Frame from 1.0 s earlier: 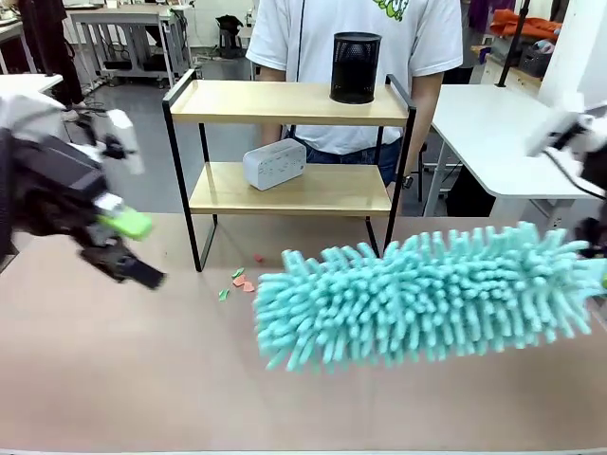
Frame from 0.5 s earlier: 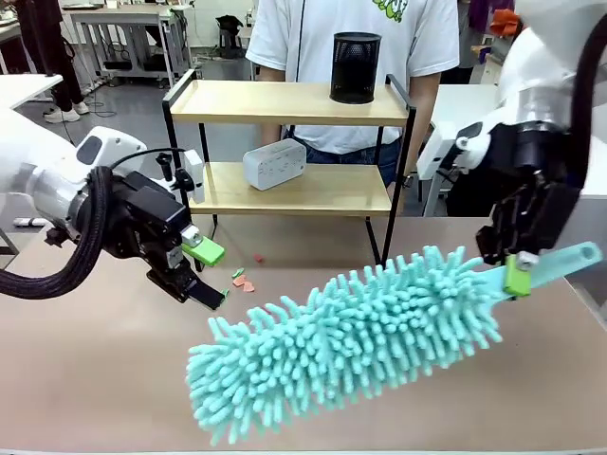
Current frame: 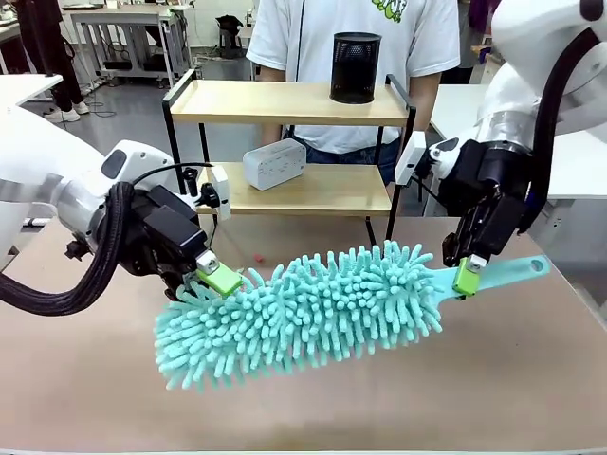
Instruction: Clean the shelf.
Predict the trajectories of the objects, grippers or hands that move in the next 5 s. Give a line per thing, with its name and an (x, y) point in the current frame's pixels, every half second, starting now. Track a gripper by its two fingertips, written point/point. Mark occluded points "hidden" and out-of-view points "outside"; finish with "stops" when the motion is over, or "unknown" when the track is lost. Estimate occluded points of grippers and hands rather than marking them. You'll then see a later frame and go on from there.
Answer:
turquoise microfiber duster: (348, 312) (347, 312) (347, 312) (346, 318) (346, 318) (325, 309) (225, 215) (53, 74) (27, 118) (46, 137) (65, 157)
robot's left gripper: (235, 292)/(240, 330) (240, 309)/(246, 336) (238, 325)/(242, 342) (239, 346)/(241, 351) (239, 347)/(241, 352) (236, 342)/(238, 347) (140, 261)/(148, 269) outside (6, 136)/(12, 145) (66, 183)/(70, 192) (62, 181)/(66, 190)
robot's right gripper: (457, 296)/(462, 293) (455, 297)/(460, 294) (456, 296)/(461, 293) (456, 297)/(461, 294) (448, 299)/(474, 283) (456, 291)/(492, 268) (531, 249)/(573, 217) (538, 221)/(554, 175) (541, 232)/(562, 186) stops

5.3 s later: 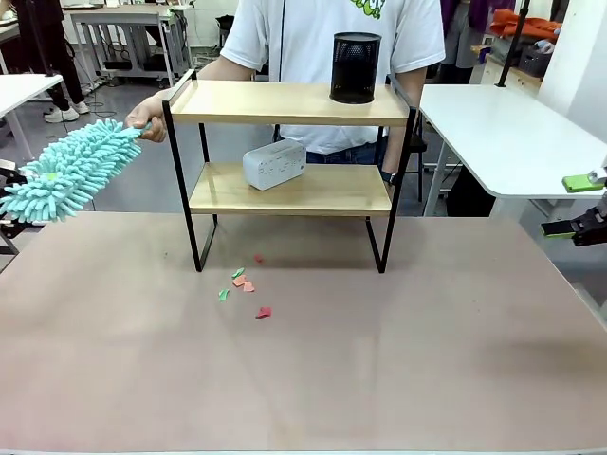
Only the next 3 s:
turquoise microfiber duster: (77, 169) (79, 165) (81, 162) (146, 66) (210, 30) (244, 29) (258, 26)
robot's left gripper: (62, 181)/(66, 190) (58, 177)/(66, 194) (51, 166)/(69, 203) (31, 144)/(64, 197) (113, 163)/(134, 219) (146, 195)/(157, 249) (141, 188)/(154, 242)
robot's right gripper: (543, 230)/(564, 185) (543, 230)/(564, 185) (543, 230)/(564, 185) (543, 230)/(564, 185) (506, 214)/(515, 168) (474, 214)/(479, 169) (482, 210)/(487, 164)

